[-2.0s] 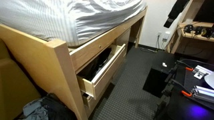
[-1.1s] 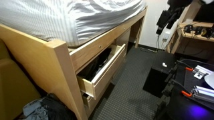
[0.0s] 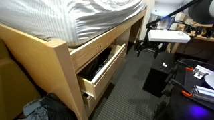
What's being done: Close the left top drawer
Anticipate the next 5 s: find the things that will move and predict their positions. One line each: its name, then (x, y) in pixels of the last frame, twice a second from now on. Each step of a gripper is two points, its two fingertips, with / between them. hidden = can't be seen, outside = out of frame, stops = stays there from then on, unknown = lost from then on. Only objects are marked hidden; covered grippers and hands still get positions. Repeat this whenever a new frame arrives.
gripper: (153, 57)/(138, 56) (149, 64)/(134, 61) (142, 66)/(129, 60) (130, 70)/(120, 63) (128, 71)/(118, 63) (114, 77)/(105, 68) (110, 77)/(101, 68) (112, 84)/(103, 75) (109, 74)/(101, 64) (107, 72)/(99, 63) (108, 76)/(100, 66)

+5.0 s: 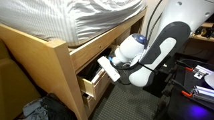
gripper: (108, 76)/(100, 66) (109, 79)/(101, 70) (108, 80)/(101, 71) (110, 79)/(101, 72) (112, 84)/(100, 78) (113, 87)/(102, 81) (113, 88)/(102, 82) (109, 84)/(98, 77) (108, 82)/(98, 75) (106, 80)/(96, 73) (105, 79)/(96, 72)

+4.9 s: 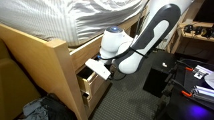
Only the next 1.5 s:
light wooden drawer with dark clothes: (98, 69) (94, 68) (92, 67) (92, 67)
gripper: (106, 79)/(96, 72) (104, 79)/(95, 72) (109, 84)/(100, 78) (110, 90)/(101, 84)

